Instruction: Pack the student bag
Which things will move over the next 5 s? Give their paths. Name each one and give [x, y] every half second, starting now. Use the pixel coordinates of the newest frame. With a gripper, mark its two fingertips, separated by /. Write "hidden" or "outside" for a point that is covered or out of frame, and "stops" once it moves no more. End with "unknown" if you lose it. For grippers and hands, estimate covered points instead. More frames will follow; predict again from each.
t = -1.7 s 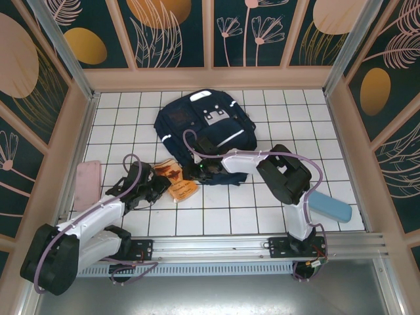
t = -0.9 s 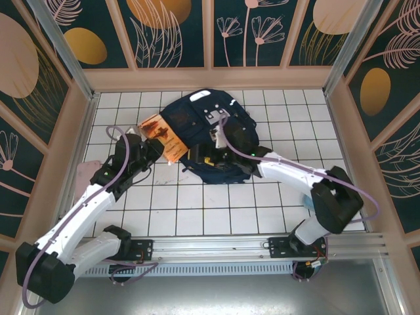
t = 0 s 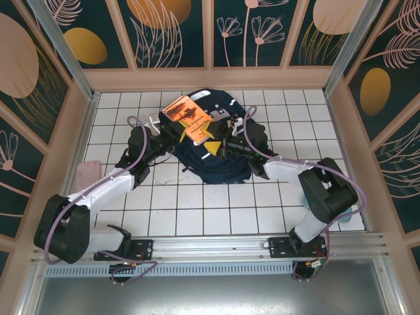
orange book: [189, 119] [213, 122] [238, 124] [262, 127] [272, 136] [274, 139] [274, 139] [274, 140] [263, 143] [242, 145] hidden
left gripper: [184, 127]/[183, 129] [195, 130]/[195, 135] [206, 133]/[207, 141] [217, 136]/[219, 147] [243, 149]/[241, 162] [241, 156]/[237, 165] [241, 156]/[238, 161] [248, 145]/[246, 148] [251, 133]/[250, 136] [244, 129]/[243, 132] [236, 127]/[235, 130]
right gripper: [203, 129]/[204, 144] [224, 130]/[226, 142] [246, 132]/[247, 139] [267, 133]/[268, 136] [277, 142]/[279, 146] [279, 144]/[280, 148] [279, 145]/[280, 148] [279, 146]/[280, 149] [270, 149]/[272, 152] [252, 148]/[253, 152] [236, 146]/[237, 149]

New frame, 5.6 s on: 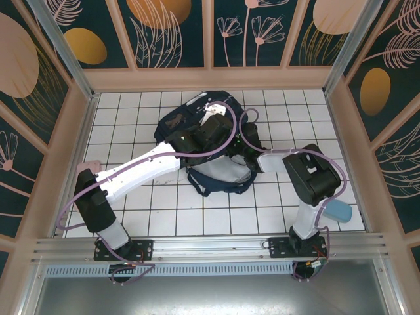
left gripper: [229, 125]/[228, 129] [232, 132]/[230, 135] [234, 138]/[233, 141] [224, 141]/[224, 150] [211, 144]/[211, 159] [196, 168]/[196, 181] [197, 173]/[196, 186] [199, 172]/[197, 184] [200, 169]/[198, 178] [199, 170]/[198, 175] [203, 173]/[202, 176]
right gripper: [222, 142]/[223, 146] [236, 148]/[239, 153] [250, 153]/[254, 160] [246, 155]/[253, 164] [238, 155]/[248, 168] [231, 154]/[242, 166] [230, 150]/[237, 157] [228, 142]/[231, 145] [227, 138]/[230, 141] stops

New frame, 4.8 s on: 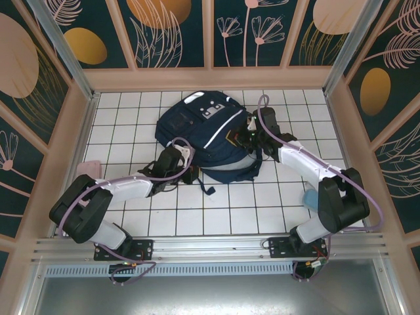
left gripper: [198, 171]/[198, 175] [209, 175]/[209, 179] [222, 179]/[222, 182] [213, 165]/[214, 177] [207, 166]/[207, 175] [202, 167]/[201, 173] [198, 168]/[197, 172] [199, 169]/[198, 172] [200, 170]/[196, 178] [200, 170]/[195, 183] [199, 171]/[196, 178]
right gripper: [226, 136]/[230, 140] [225, 138]/[228, 142] [227, 146]/[233, 152] [234, 146]/[243, 156] [223, 157]/[230, 167] [213, 168]/[217, 177] [206, 175]/[209, 183] [205, 175]/[207, 183] [205, 175]/[206, 182] [207, 175]/[208, 180] [216, 175]/[217, 179]

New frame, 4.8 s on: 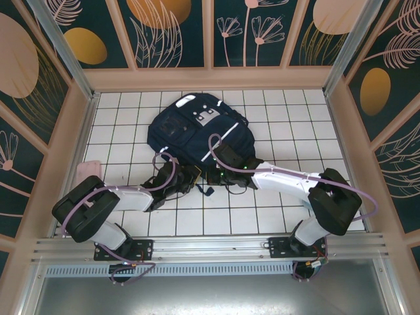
navy blue backpack: [203, 138] [202, 137] [199, 135] [197, 133] [195, 135] [195, 135] [195, 135] [195, 135] [194, 136] [196, 139] [197, 138]
left gripper: [200, 171]/[197, 179] [196, 173]/[195, 175] [191, 166]/[189, 169] [178, 156]/[175, 163] [178, 158]/[169, 177] [188, 163]/[180, 181] [188, 167]/[183, 178] [187, 169]/[185, 173] [185, 168]/[183, 172] [179, 171]/[177, 174] [177, 170]/[175, 173]
right gripper: [207, 175]/[208, 179] [229, 176]/[230, 179] [231, 169]/[233, 173] [211, 172]/[213, 179] [198, 170]/[202, 180] [196, 171]/[199, 180] [200, 177]/[202, 182] [213, 175]/[214, 178] [227, 164]/[228, 167] [231, 169]/[232, 172] [234, 161]/[236, 165]

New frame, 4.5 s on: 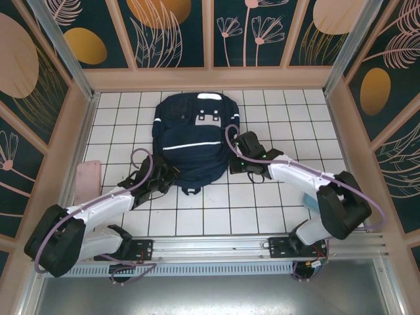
navy blue backpack: [196, 139] [197, 138] [199, 137] [201, 137] [202, 138] [204, 140] [207, 143] [208, 145] stops
left gripper: [179, 171]/[177, 174] [177, 170]/[175, 173] [175, 168]/[173, 172] [173, 162]/[173, 167] [172, 152]/[175, 160] [172, 148]/[176, 158] [173, 145]/[178, 156] [194, 150]/[196, 161] [228, 158]/[224, 169] [247, 165]/[240, 175] [244, 170]/[238, 178]
right gripper: [231, 169]/[232, 172] [234, 161]/[236, 165] [238, 154]/[239, 157] [241, 145]/[242, 150] [244, 136]/[245, 143] [241, 147]/[243, 154] [237, 164]/[239, 169] [242, 166]/[245, 170] [254, 156]/[258, 161] [261, 150]/[266, 157] [262, 151]/[267, 158]

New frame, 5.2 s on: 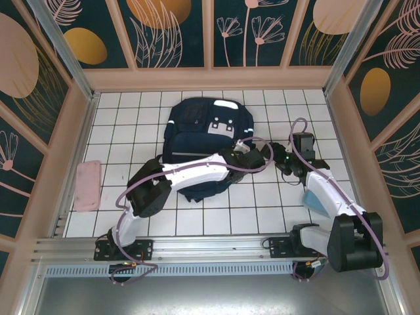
left gripper: [243, 172]/[237, 180] [239, 166]/[234, 171] [234, 159]/[232, 163] [231, 159]/[229, 163] [230, 159]/[228, 163] [230, 159]/[228, 163] [230, 159]/[228, 163] [230, 159]/[228, 163] [228, 160]/[225, 163] [225, 160]/[222, 163] [224, 160]/[221, 163]
right gripper: [262, 151]/[267, 158] [251, 140]/[255, 146] [240, 129]/[242, 133] [237, 132]/[239, 136] [237, 132]/[239, 135] [238, 131]/[240, 135] [239, 130]/[241, 134] [239, 129]/[242, 133] [240, 133]/[242, 137] [240, 137]/[241, 141] [240, 140]/[242, 143]

